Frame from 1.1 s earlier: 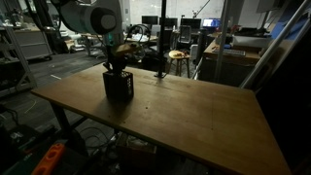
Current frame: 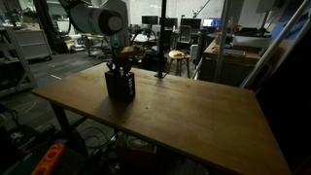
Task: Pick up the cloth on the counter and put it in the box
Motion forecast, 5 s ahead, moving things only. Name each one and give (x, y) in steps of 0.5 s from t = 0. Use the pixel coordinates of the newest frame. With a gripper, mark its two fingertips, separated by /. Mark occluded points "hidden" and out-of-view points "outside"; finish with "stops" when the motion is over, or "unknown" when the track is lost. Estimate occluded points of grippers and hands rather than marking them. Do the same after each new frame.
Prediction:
gripper: (124, 79)/(119, 81) (123, 78)/(118, 79) (118, 72)/(117, 72) (121, 69)/(114, 71) (122, 66)/(114, 68) (119, 58)/(117, 58) (118, 60)/(118, 60) (118, 66)/(118, 66) (119, 65)/(118, 64) (120, 62)/(119, 62) (121, 63)/(120, 63)

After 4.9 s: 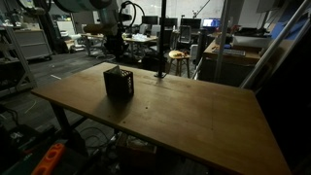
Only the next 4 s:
gripper: (121, 62)/(120, 62) (120, 66)/(120, 66) (120, 71)/(119, 71) (122, 75)/(121, 75) (120, 84)/(119, 83) (119, 87)/(119, 87) (120, 86)/(119, 86) (118, 84)/(118, 84) (117, 72)/(116, 72)

